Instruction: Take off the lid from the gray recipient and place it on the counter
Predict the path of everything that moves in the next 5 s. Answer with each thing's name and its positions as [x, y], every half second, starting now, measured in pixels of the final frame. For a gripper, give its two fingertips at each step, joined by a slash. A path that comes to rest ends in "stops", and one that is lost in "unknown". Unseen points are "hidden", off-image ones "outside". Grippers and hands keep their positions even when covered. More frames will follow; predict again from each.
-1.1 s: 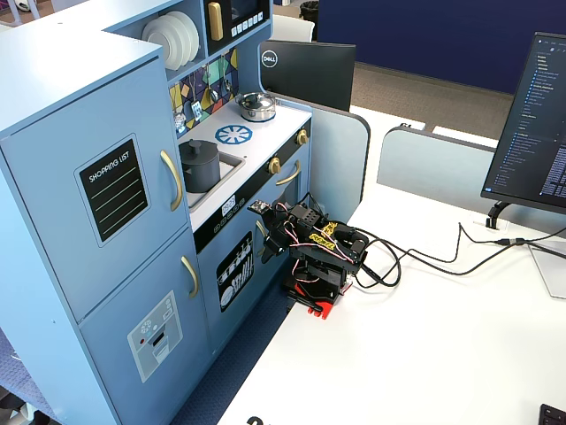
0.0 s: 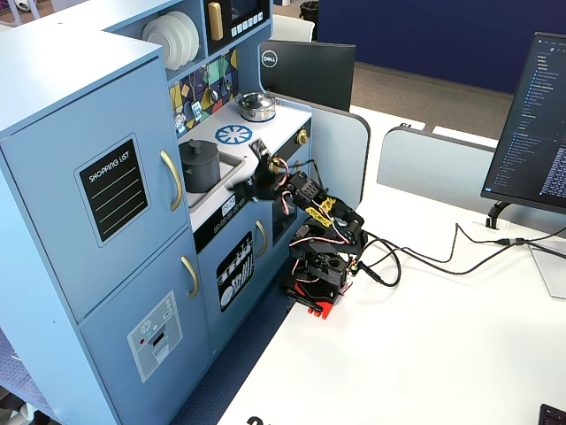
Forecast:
gray pot lid: [197, 151] [197, 151] [197, 151] [197, 151] [197, 150] [197, 144] [213, 130] [246, 128] [249, 139] stops
black robot gripper: [227, 189]/[228, 186] [210, 160]/[220, 153] [202, 158]/[217, 146] [191, 158]/[207, 145] [184, 156]/[196, 146] [186, 148]/[191, 143] [205, 130]/[209, 127] [240, 125]/[246, 123] [242, 135]/[249, 134] [240, 135]/[250, 133] [231, 125]/[252, 121]

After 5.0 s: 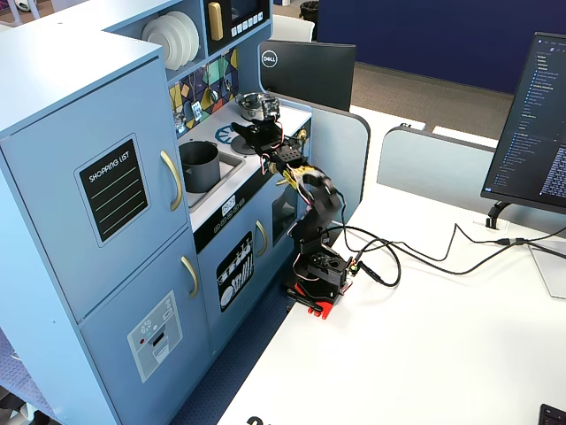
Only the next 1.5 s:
black robot gripper: [231, 124]/[252, 120] [242, 173]/[256, 170] [254, 223]/[260, 220] [264, 262]/[263, 259]

